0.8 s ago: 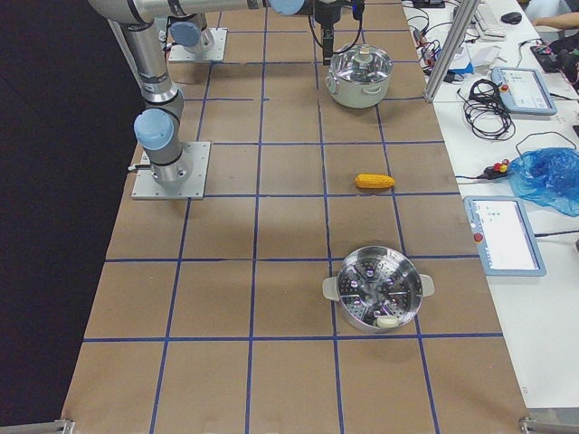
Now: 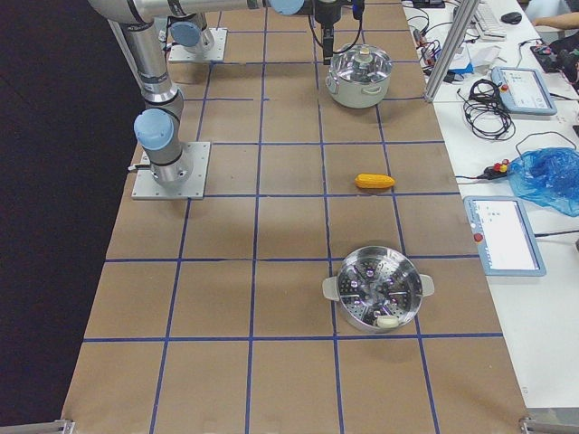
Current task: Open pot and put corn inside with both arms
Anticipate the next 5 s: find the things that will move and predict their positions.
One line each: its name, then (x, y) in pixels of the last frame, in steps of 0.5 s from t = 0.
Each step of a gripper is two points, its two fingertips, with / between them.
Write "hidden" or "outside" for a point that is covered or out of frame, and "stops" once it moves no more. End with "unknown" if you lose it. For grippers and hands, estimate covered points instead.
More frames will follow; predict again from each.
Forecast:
glass pot lid: (361, 62) (361, 62) (361, 62) (361, 62) (361, 62) (361, 62) (359, 61) (357, 59) (356, 58) (352, 49) (349, 39)
left gripper: (327, 65)/(327, 58) (327, 65)/(327, 58) (327, 65)/(327, 58) (327, 65)/(327, 58) (327, 65)/(327, 58) (327, 65)/(327, 58) (327, 66)/(327, 58) (333, 78)/(333, 70) (344, 98)/(344, 90) (355, 128)/(355, 119) (366, 158)/(365, 149)
right gripper: outside outside outside outside (371, 59)/(367, 50) (370, 59)/(367, 50) (364, 55)/(362, 49) (360, 52)/(359, 47) (359, 51)/(357, 46) (356, 42)/(355, 37) (353, 33)/(352, 28)

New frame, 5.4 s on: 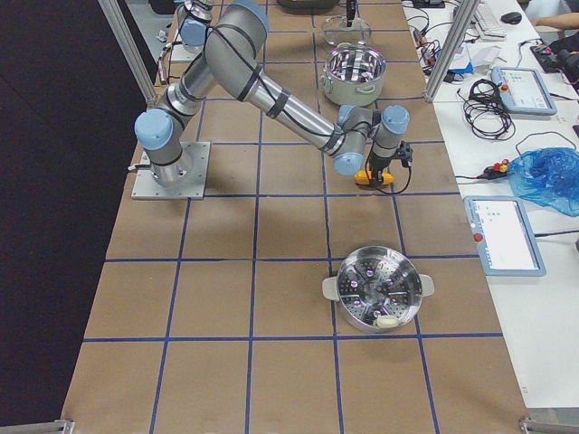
yellow corn cob: (375, 178) (376, 128) (377, 78) (370, 67) (361, 68) (359, 71) stops
left gripper: (375, 184)/(375, 175) (376, 135)/(375, 126) (377, 85)/(376, 76) (371, 73)/(370, 65) (362, 73)/(361, 66) (360, 62)/(355, 54) (356, 51)/(348, 43) (338, 53)/(333, 45) (320, 56)/(318, 48) (309, 57)/(309, 50) (311, 58)/(311, 50)
right gripper: (350, 24)/(349, 20) (348, 29)/(347, 25) (345, 34)/(344, 30) (345, 35)/(344, 29) (345, 34)/(344, 27) outside outside outside outside outside outside

